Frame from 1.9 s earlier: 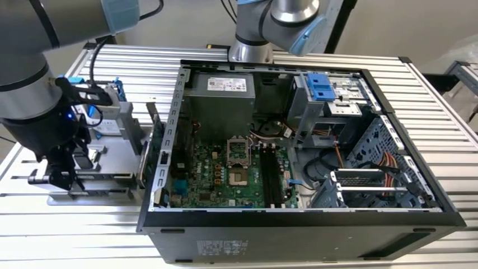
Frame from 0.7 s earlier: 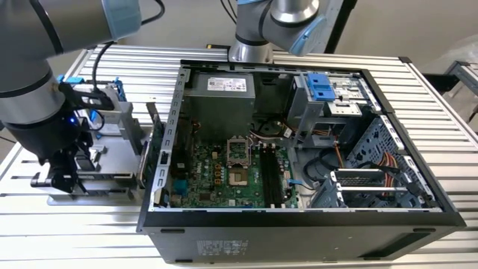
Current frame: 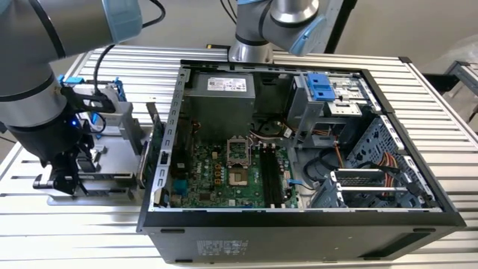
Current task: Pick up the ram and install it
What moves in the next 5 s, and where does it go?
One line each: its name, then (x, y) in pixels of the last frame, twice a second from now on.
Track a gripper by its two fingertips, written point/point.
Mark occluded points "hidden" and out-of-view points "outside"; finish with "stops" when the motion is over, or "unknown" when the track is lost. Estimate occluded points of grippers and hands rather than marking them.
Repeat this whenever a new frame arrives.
gripper: (90, 160)/(74, 201) (91, 161)/(75, 202) (92, 163)/(76, 203) (93, 164)/(76, 204) (94, 164)/(77, 205) (94, 165)/(78, 206) (95, 166)/(78, 206) (95, 167)/(79, 207) stops

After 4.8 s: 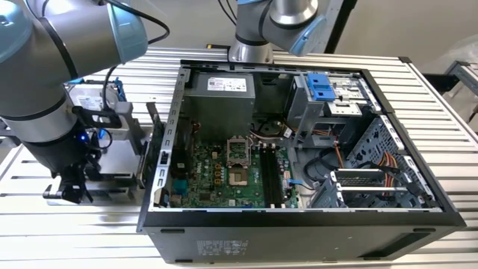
gripper: (97, 170)/(80, 209) (98, 171)/(81, 210) (98, 171)/(81, 211) (98, 171)/(81, 211) (98, 171)/(81, 211) (94, 189)/(91, 196) (92, 193)/(92, 193) stops

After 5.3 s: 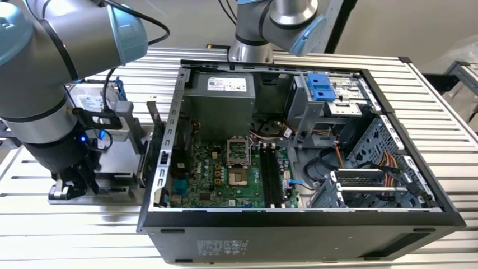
RAM stick: (90, 191) (90, 189) (89, 189) (88, 188) (87, 187) (86, 186) (86, 185) stops
gripper: (92, 193)/(92, 193) (91, 192)/(91, 192) (90, 191)/(90, 191) (90, 190)/(90, 190) (89, 189)/(89, 189) (88, 188)/(88, 188) (87, 187)/(87, 187) stops

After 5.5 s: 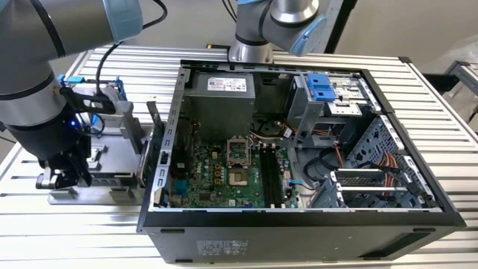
RAM stick: (83, 182) (82, 181) (81, 180) (81, 179) (80, 178) (79, 177) (78, 176) (77, 174) (76, 173) stops
gripper: (85, 184)/(85, 184) (84, 183)/(84, 183) (83, 182)/(83, 182) (82, 181)/(82, 181) (82, 180)/(82, 180) (81, 179)/(81, 179) (80, 178)/(80, 178) (79, 177)/(79, 177) (78, 175)/(78, 175) (77, 174)/(77, 174) (75, 172)/(75, 172)

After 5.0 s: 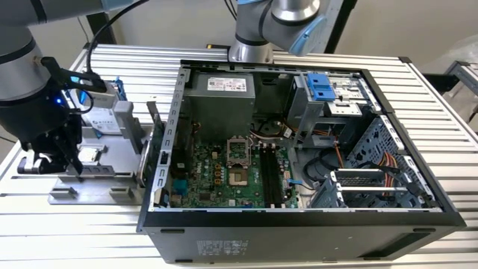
RAM stick: (74, 171) (73, 170) (72, 168) (71, 167) (71, 166) (70, 165) (69, 164) (68, 162) (67, 160) (66, 158) (64, 157)
gripper: (75, 172)/(75, 172) (74, 171)/(74, 171) (74, 170)/(74, 170) (72, 168)/(72, 168) (72, 167)/(72, 167) (71, 166)/(71, 166) (70, 165)/(70, 165) (69, 164)/(69, 164) (67, 162)/(67, 162) (66, 160)/(66, 160) (65, 159)/(65, 159)

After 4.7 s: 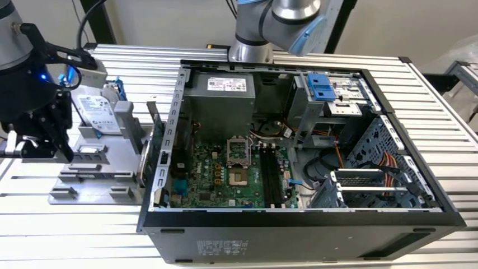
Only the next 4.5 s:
RAM stick: (65, 158) (64, 156) (63, 155) (62, 153) (61, 151) (60, 150) (59, 149) (58, 147) stops
gripper: (66, 160)/(66, 160) (64, 158)/(64, 158) (63, 156)/(63, 156) (62, 155)/(62, 155) (61, 153)/(61, 153) (60, 152)/(60, 152) (58, 151)/(58, 151) (58, 149)/(58, 149) stops

